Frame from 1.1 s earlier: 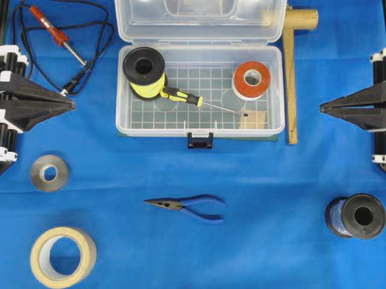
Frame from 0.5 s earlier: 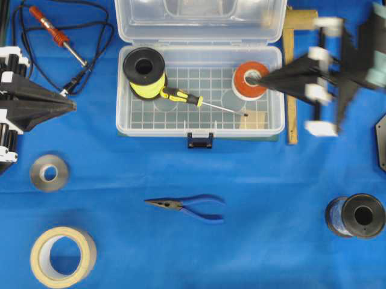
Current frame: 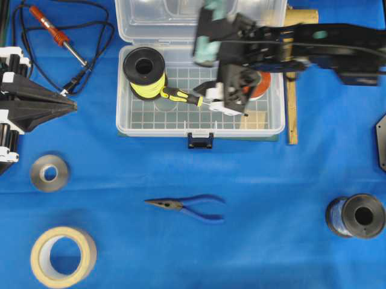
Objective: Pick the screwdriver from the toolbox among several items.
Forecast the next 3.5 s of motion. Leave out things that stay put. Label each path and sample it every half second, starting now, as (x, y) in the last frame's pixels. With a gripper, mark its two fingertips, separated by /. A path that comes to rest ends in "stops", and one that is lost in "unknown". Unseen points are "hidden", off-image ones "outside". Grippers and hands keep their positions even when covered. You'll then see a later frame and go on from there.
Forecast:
yellow and black screwdriver: (200, 101) (200, 99) (204, 96) (208, 90) (195, 157) (190, 181) (189, 186) (188, 191)
robot's right gripper: (193, 92)/(202, 58) (187, 104)/(195, 76) (190, 100)/(194, 88) (199, 83)/(204, 68) (180, 174)/(183, 159) (170, 197)/(173, 183) (173, 202)/(183, 168) (227, 170)/(231, 129)

